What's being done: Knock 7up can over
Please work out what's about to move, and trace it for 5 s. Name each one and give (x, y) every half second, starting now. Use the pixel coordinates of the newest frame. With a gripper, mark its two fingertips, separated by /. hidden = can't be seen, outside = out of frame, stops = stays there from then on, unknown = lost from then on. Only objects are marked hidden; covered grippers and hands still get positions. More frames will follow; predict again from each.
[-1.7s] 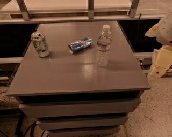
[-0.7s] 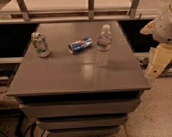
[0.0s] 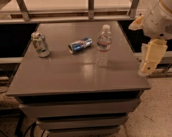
robot gripper: (142, 75)/(129, 28) (135, 67)/(120, 21) (127, 61)/(111, 15) (119, 57)/(102, 9) (110, 55)/(91, 9) (100, 56)/(80, 11) (91, 59)/(71, 14) (82, 63)/(64, 20) (73, 66)/(59, 25) (68, 67)/(55, 27) (63, 68)/(51, 29)

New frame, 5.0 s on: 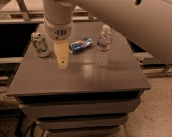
robot gripper: (63, 68)/(51, 29) (62, 70)/(51, 32) (60, 72)/(50, 34) (56, 73)/(45, 35) (51, 74)/(39, 37) (49, 75)/(35, 37) (46, 76)/(31, 38) (44, 77)/(26, 40) (43, 78)/(24, 42) (45, 77)/(28, 43) (47, 77)/(32, 44)

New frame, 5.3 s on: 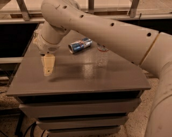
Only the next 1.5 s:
green and white 7up can: (42, 42) (44, 40) (46, 37) (47, 36)
robot gripper: (47, 75)/(34, 42) (49, 73)/(36, 40) (50, 70)/(39, 37) (51, 68)/(41, 36)

